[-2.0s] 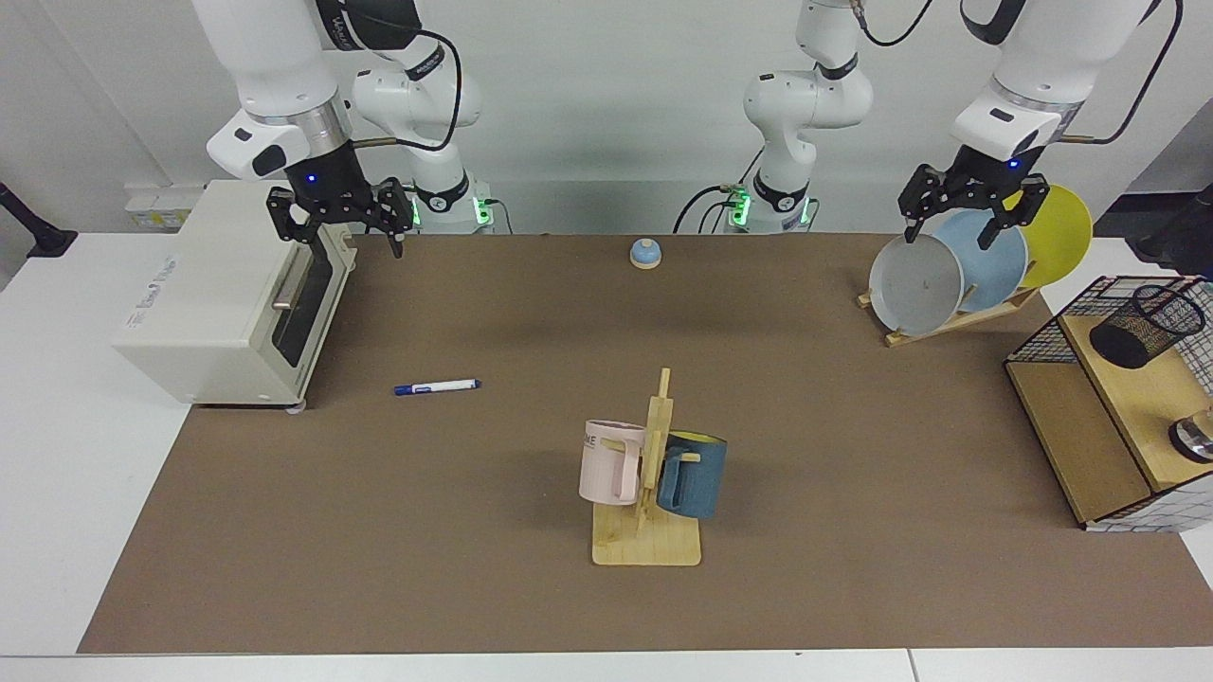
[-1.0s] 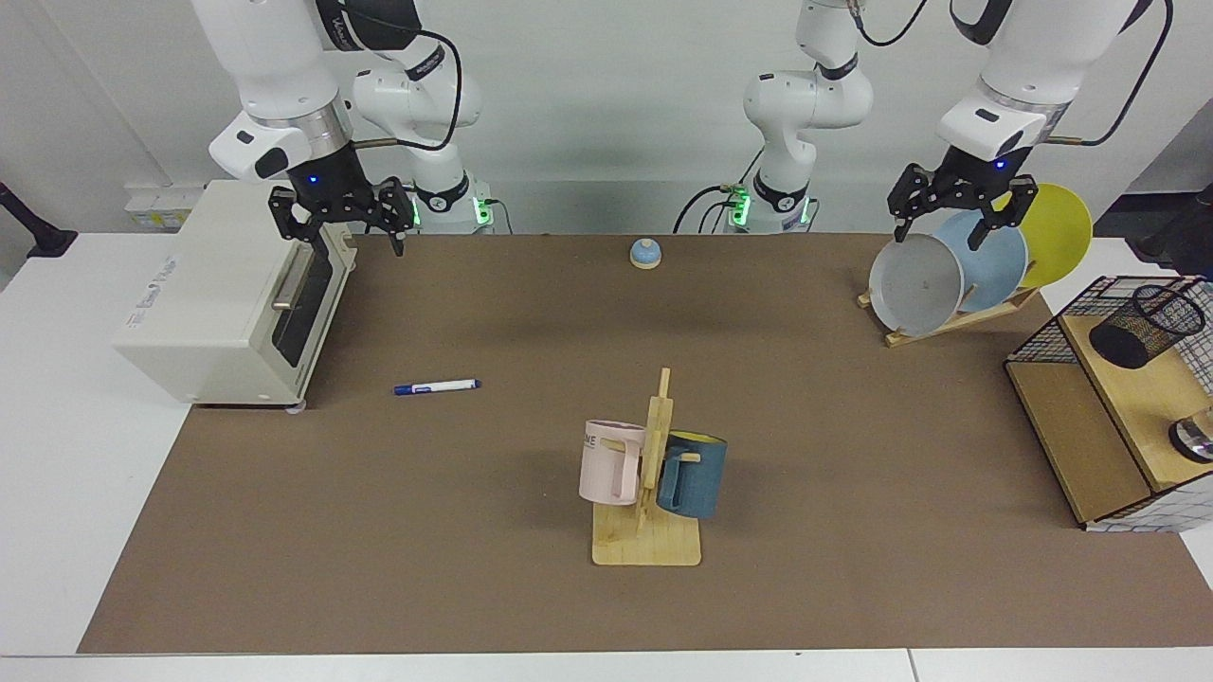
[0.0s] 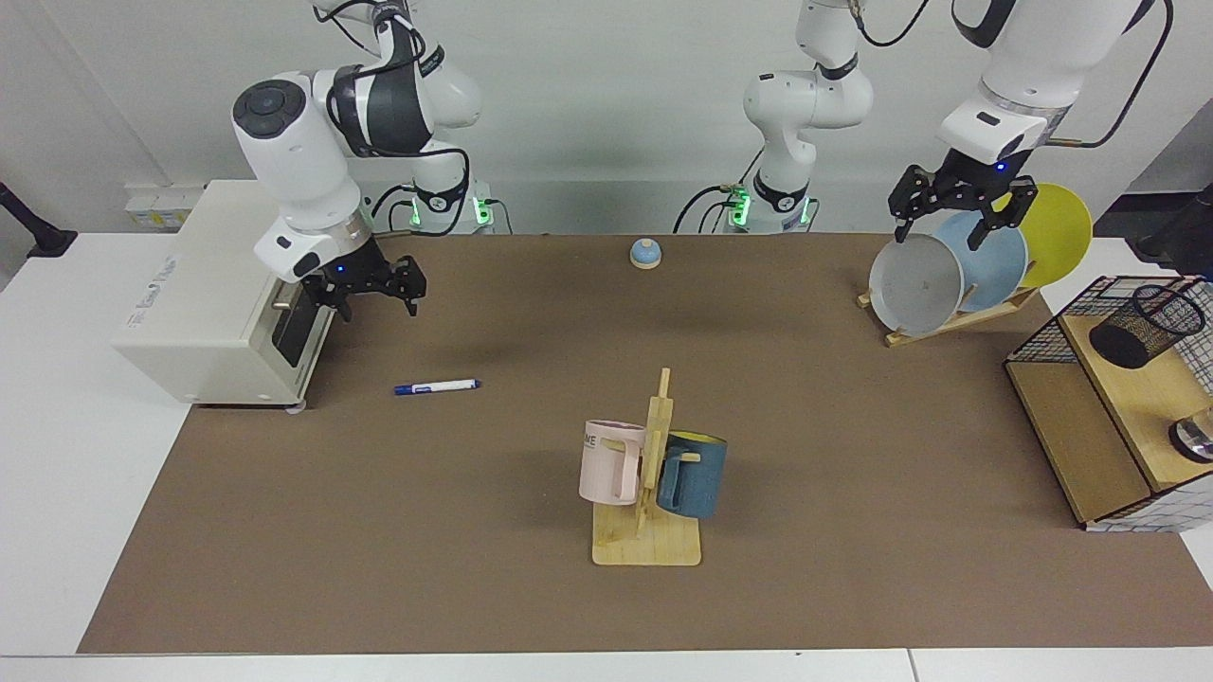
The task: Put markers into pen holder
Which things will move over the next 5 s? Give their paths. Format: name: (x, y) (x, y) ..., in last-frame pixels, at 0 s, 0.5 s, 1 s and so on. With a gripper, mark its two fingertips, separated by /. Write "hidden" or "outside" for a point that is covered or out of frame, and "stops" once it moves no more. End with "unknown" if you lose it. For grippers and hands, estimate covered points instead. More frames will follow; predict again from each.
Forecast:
white marker with blue cap: (438, 386) (438, 386) (438, 386) (438, 386) (438, 386) (438, 386) (438, 386) (438, 385) (456, 377) (503, 339) (567, 296)
robot's left gripper: (901, 240)/(970, 246) (900, 241)/(968, 248) (901, 241)/(969, 248) (903, 241)/(971, 248) (903, 242)/(971, 248) (903, 242)/(970, 249) (903, 243)/(970, 249) (903, 243)/(970, 249) (900, 245)/(968, 252) (884, 244)/(953, 258) (839, 235)/(900, 268)
robot's right gripper: (352, 316)/(412, 311) (355, 361)/(410, 344) (357, 356)/(412, 350) (380, 345)/(419, 369) (392, 356)/(405, 394) (412, 361)/(413, 400) (414, 371)/(413, 402) (413, 388)/(412, 396) (434, 388)/(434, 395) (467, 350)/(469, 358) (530, 310)/(533, 318)

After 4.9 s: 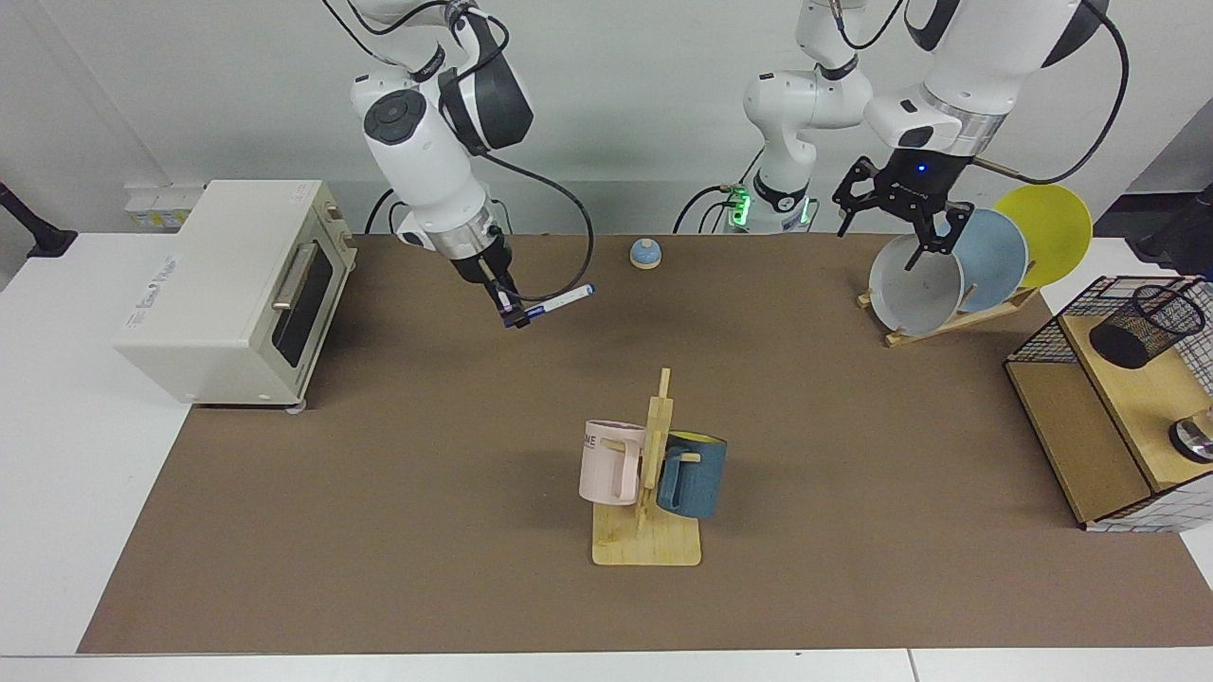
white marker with blue cap: (555, 303) (608, 272) (628, 269) (652, 268) (661, 262) (666, 258) (671, 255) (675, 253) (671, 261) (676, 266) (696, 270)
robot's left gripper: (846, 237)/(910, 266) (796, 227)/(843, 268) (753, 218)/(776, 262) (701, 225)/(715, 269) (693, 231)/(707, 273) (687, 240)/(696, 268) (692, 253)/(695, 261) (691, 253)/(693, 261) (699, 257)/(702, 265) (709, 260)/(712, 268) (722, 262)/(725, 270)
robot's right gripper: (517, 319)/(520, 327) (581, 281)/(585, 288) (595, 280)/(597, 287) (616, 278)/(618, 286) (623, 274)/(625, 281) (629, 270)/(631, 278) (638, 265)/(640, 273) (635, 258)/(641, 279) (577, 259)/(597, 298) (455, 277)/(501, 300) (372, 286)/(432, 287)

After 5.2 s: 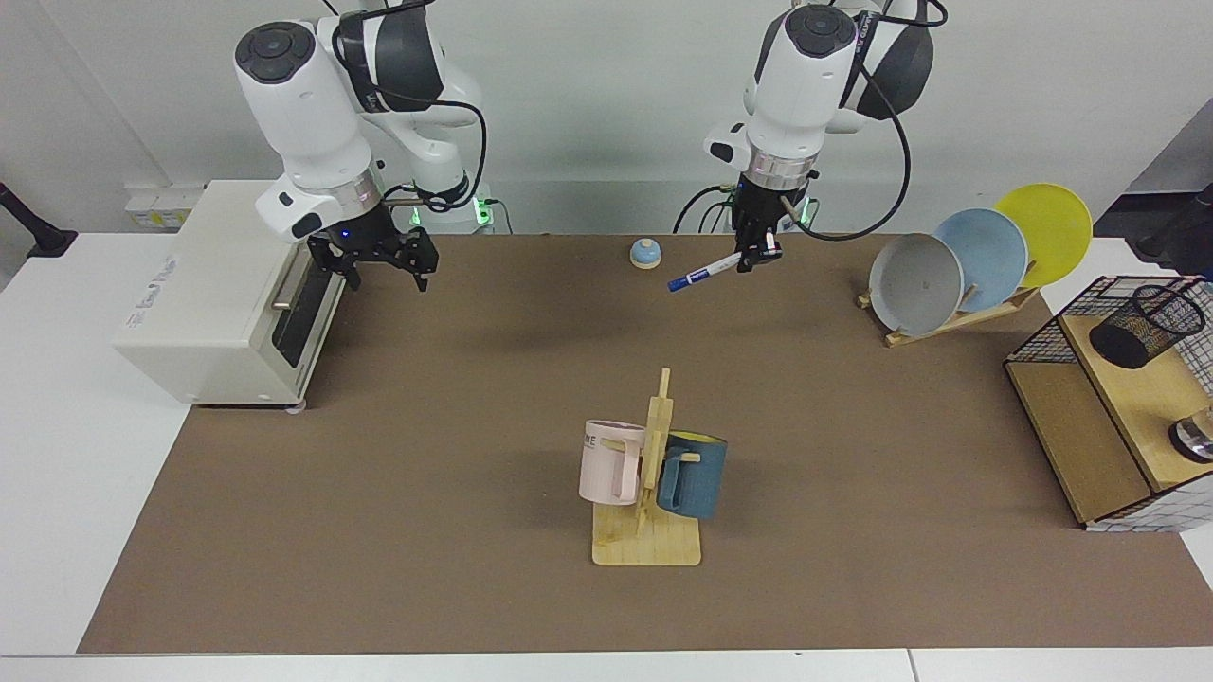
white marker with blue cap: (705, 271) (782, 276) (899, 281) (994, 276) (1105, 270) (1187, 278) (1207, 295) (1207, 310) (1200, 320) (1179, 327) (1168, 326)
robot's left gripper: (738, 263)/(741, 271) (810, 264)/(814, 272) (935, 265)/(938, 274) (1044, 253)/(1048, 262) (1166, 245)/(1168, 255) outside outside outside outside outside outside
robot's right gripper: (361, 287)/(423, 288) (329, 282)/(393, 285) (331, 265)/(397, 267) (324, 266)/(390, 268) (323, 266)/(389, 269) (313, 266)/(378, 270) stops

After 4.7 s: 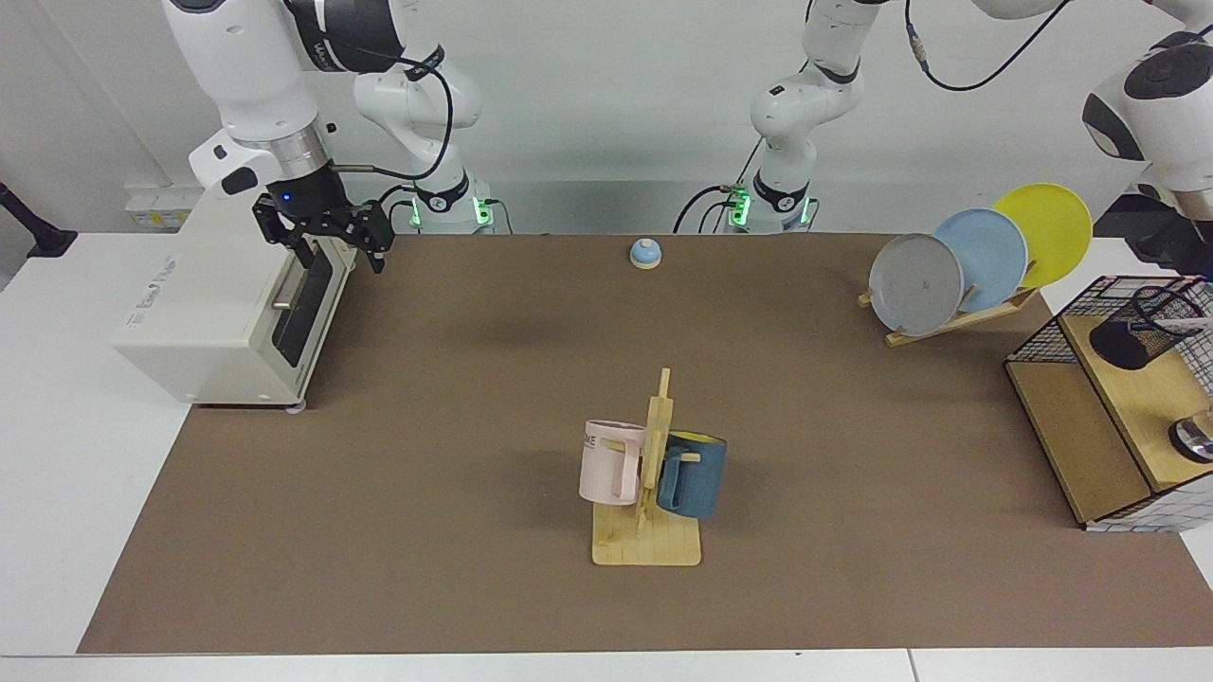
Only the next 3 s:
robot's left gripper: outside outside (1059, 282)/(1127, 317) (947, 290)/(1024, 312) (909, 289)/(981, 299) (898, 280)/(968, 288) (888, 271)/(955, 280)

